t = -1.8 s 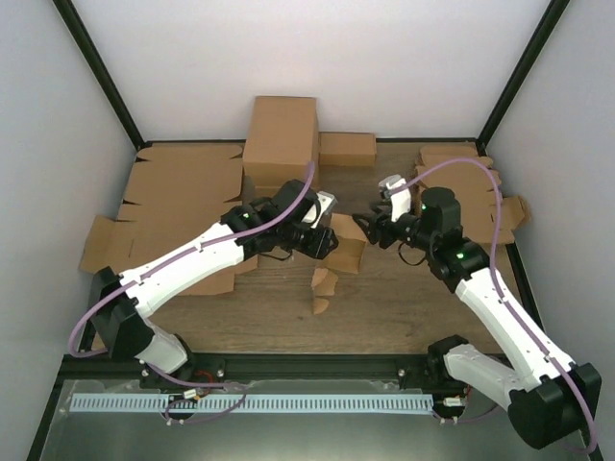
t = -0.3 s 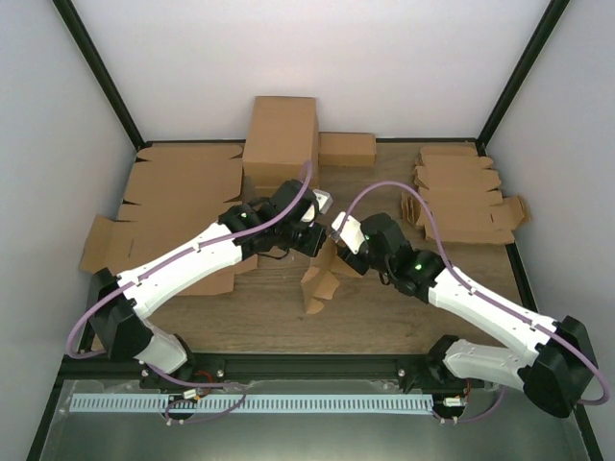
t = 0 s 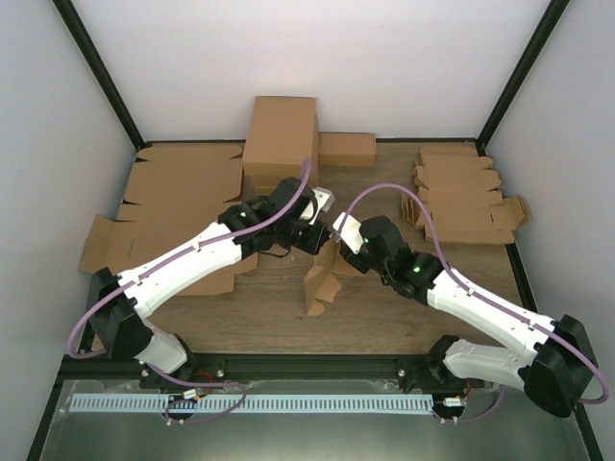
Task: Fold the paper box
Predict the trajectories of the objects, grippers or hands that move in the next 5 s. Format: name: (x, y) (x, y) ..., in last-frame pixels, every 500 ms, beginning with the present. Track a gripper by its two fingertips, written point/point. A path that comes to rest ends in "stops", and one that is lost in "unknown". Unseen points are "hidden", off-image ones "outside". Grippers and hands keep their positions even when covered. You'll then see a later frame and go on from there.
small brown cardboard box: (332, 268) (336, 265) (312, 244) (306, 232) (304, 230) (305, 229) (309, 230) (314, 237) stops
robot's left gripper: (327, 235)/(328, 236) (322, 223)/(331, 227) (280, 185)/(300, 197) (263, 216)/(288, 223) (255, 228)/(283, 231) (249, 225)/(276, 225) (248, 225)/(271, 225) (248, 234)/(275, 236) (256, 241)/(274, 243) (260, 238)/(277, 240) (263, 234)/(280, 236)
robot's right gripper: (343, 241)/(355, 226) (348, 230)/(355, 222) (344, 220)/(349, 217) (346, 242)/(355, 238) (336, 241)/(350, 236) (330, 236)/(340, 232) (340, 233)/(342, 233) (341, 259)/(353, 255) (348, 241)/(371, 238) (356, 224)/(376, 218) (347, 222)/(371, 214)

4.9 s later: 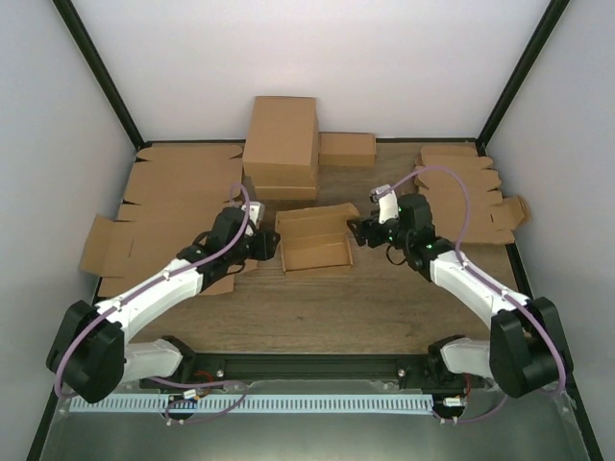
small brown cardboard box: (316, 240) (314, 241) (311, 241) (314, 248) (316, 250) (314, 252) (314, 252) (316, 253) (315, 258) (316, 263) (322, 266)
robot's left gripper: (262, 234)/(280, 236) (269, 235)/(281, 236) (274, 232)/(275, 232) (280, 237)/(281, 238) (281, 243)/(282, 243) (280, 247)/(280, 247) (282, 251)/(283, 250) (253, 249)/(286, 249) (279, 221)/(304, 236) (298, 238)/(309, 248) (305, 248)/(308, 251)
robot's right gripper: (348, 222)/(372, 213) (350, 224)/(364, 220) (346, 230)/(351, 228) (346, 243)/(349, 242) (349, 244)/(349, 244) (345, 245)/(345, 245) (345, 246)/(346, 246) (347, 245)/(347, 245) (342, 244)/(343, 244) (340, 246)/(341, 246) (339, 247)/(349, 244)

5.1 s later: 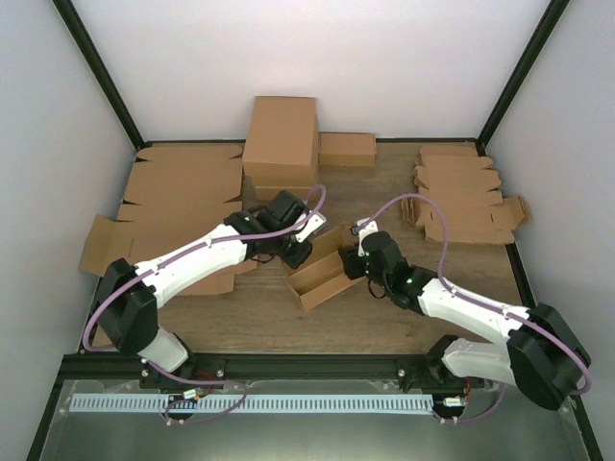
robot's left gripper: (306, 249)/(309, 253) (307, 253)/(310, 256) (311, 255)/(315, 259) (313, 255)/(317, 259) (313, 256)/(317, 260) (316, 259)/(320, 262) (318, 259)/(322, 262) (317, 259)/(323, 262) (317, 265)/(332, 273) (317, 272)/(330, 279) (318, 274)/(332, 281)
robot's right gripper: (339, 250)/(355, 246) (342, 270)/(365, 268) (332, 278)/(350, 281) (329, 274)/(350, 279) (342, 286)/(364, 298) (326, 280)/(345, 290) (324, 281)/(342, 291) (324, 279)/(341, 289) (325, 280)/(341, 288) (331, 282)/(339, 286) (328, 283)/(335, 286)

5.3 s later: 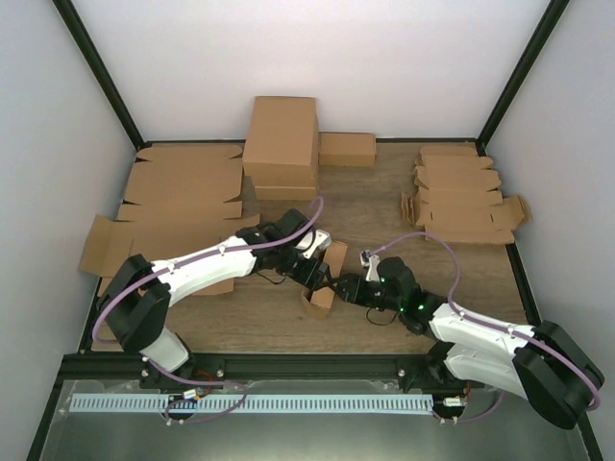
small brown cardboard box: (323, 274) (321, 276) (317, 278) (315, 279) (312, 281) (314, 285) (314, 285) (312, 284) (312, 284) (308, 285) (306, 284)
robot's left gripper: (311, 272)/(331, 283) (313, 273)/(334, 284) (301, 281)/(326, 298) (300, 283)/(325, 302) (299, 282)/(320, 300) (299, 290)/(314, 308) (298, 291)/(312, 309) (297, 289)/(310, 307) (296, 289)/(310, 307) (292, 280)/(310, 305) (300, 265)/(323, 289)
robot's right gripper: (329, 284)/(337, 286) (326, 287)/(330, 288) (324, 287)/(328, 289) (320, 284)/(324, 285) (333, 264)/(341, 266) (339, 246)/(353, 240) (330, 250)/(343, 239) (333, 250)/(335, 249) (334, 253)/(336, 252) (335, 255)/(336, 255) (340, 259)/(340, 259)

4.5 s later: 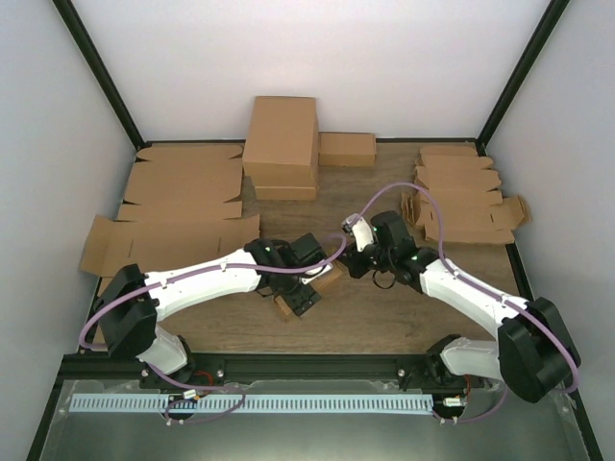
small brown cardboard box: (307, 285) (306, 284) (305, 282) (303, 278) (302, 270) stops
robot's left gripper: (292, 280)/(310, 304) (301, 265)/(324, 288) (308, 268)/(327, 287) (304, 264)/(325, 281) (304, 260)/(319, 271) (306, 259)/(320, 270) (306, 257)/(319, 268) stops
robot's right gripper: (336, 256)/(336, 256) (340, 260)/(340, 259) (340, 262)/(341, 262) (340, 258)/(342, 258) (335, 257)/(346, 254) (330, 247)/(342, 239) (333, 248)/(341, 243) (335, 252)/(335, 252) (336, 254)/(336, 254) (332, 260)/(336, 258) (336, 255)/(346, 252)

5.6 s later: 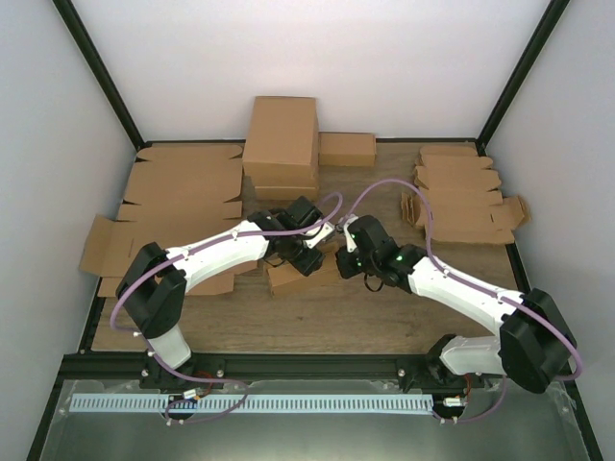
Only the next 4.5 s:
robot's left gripper: (306, 254)/(319, 266) (306, 254)/(319, 267) (305, 254)/(319, 267) (300, 245)/(322, 263) (255, 262)/(276, 267) (256, 279)/(268, 279) (260, 276)/(269, 276) (266, 272)/(267, 272) stops

